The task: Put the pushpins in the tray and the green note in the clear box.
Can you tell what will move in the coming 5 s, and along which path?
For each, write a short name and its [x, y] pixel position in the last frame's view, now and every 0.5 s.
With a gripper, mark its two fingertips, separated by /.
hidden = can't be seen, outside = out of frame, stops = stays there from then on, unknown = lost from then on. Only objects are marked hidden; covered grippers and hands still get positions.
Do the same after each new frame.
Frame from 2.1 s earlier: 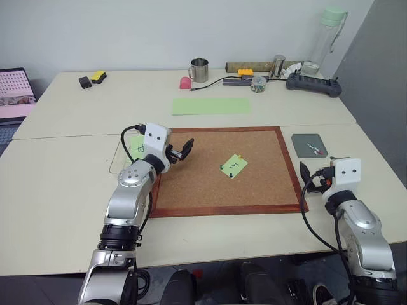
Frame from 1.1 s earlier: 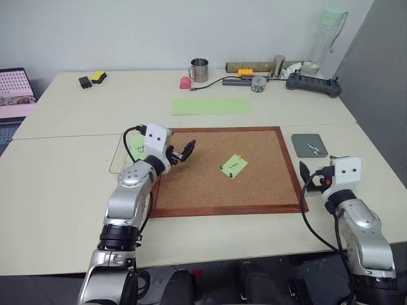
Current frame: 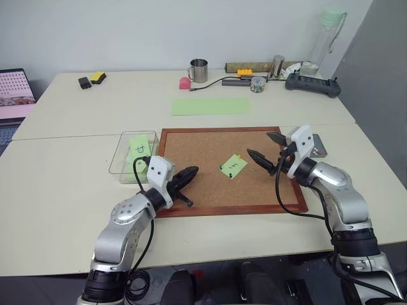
left gripper: [196, 167]/[198, 168] [198, 179]/[200, 180] [200, 180]/[202, 182] [198, 181]/[200, 182] stops
right gripper: [247, 150]/[266, 133] [234, 153]/[251, 137] [227, 161]/[243, 146] [225, 165]/[240, 151] [232, 157]/[238, 152] [234, 153]/[236, 151] [233, 154]/[238, 150] [232, 157]/[239, 151] [233, 156]/[234, 154] [238, 150]/[239, 148] [261, 136]/[262, 134]

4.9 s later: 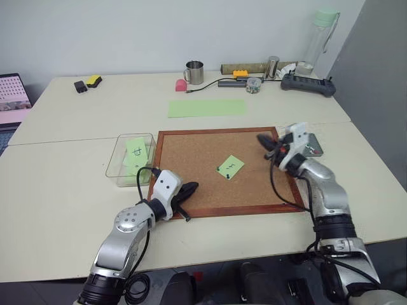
dark blue pushpin: [227, 176] [227, 176] [227, 176] [227, 176] [227, 176] [227, 176] hidden hidden hidden hidden [298, 147]
right gripper: [257, 137]/[258, 135] [275, 135]/[277, 133] [293, 134]/[295, 132] [246, 165]/[253, 156] [217, 180]/[226, 168] [217, 175]/[221, 169] [222, 165]/[224, 163] [253, 145]/[255, 143] [294, 133]/[296, 132] [295, 137]/[297, 135] [233, 159]/[245, 148]

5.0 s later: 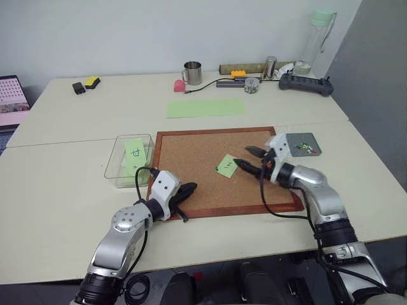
green paper note: [228, 166] [228, 166] [232, 159] [236, 151] [244, 145] [253, 132] [259, 121] [249, 129] [239, 142] [230, 146] [220, 147]
left gripper: [195, 184]/[196, 185] [195, 184]/[196, 185] [194, 184]/[196, 185] [194, 184]/[196, 185] [196, 181]/[198, 182] [207, 166]/[210, 167] [217, 150]/[224, 153] [214, 147]/[229, 154] [211, 147]/[229, 156] [211, 146]/[231, 156] [217, 143]/[235, 149]
right gripper: [233, 159]/[245, 148] [209, 171]/[219, 157] [213, 163]/[220, 154] [217, 156]/[220, 151] [225, 148]/[227, 146] [237, 124]/[239, 122] [246, 103]/[248, 101] [240, 111]/[241, 109] [236, 124]/[238, 122] [231, 128]/[233, 125] [220, 127]/[222, 123]

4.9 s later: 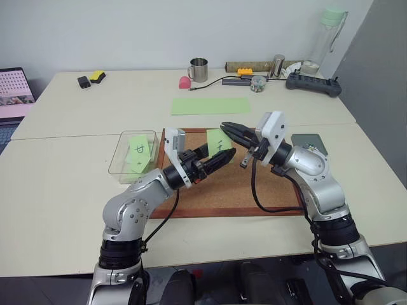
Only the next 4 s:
green paper note: [219, 146] [222, 148] [215, 143] [231, 155] [241, 159] [240, 154] [184, 135] [139, 140] [126, 147]
left gripper: [216, 142]/[236, 149] [224, 144]/[229, 146] [218, 140]/[221, 140] [233, 154]/[236, 154] [242, 159]/[245, 159] [240, 153]/[243, 154] [186, 134]/[188, 134] [141, 134]/[143, 134] [122, 136]/[131, 135]
right gripper: [220, 126]/[222, 123] [221, 128]/[222, 124] [220, 127]/[222, 123] [273, 122]/[275, 120] [295, 133]/[297, 131] [301, 133]/[314, 129] [265, 142]/[284, 126] [238, 153]/[253, 132] [231, 156]/[245, 134]

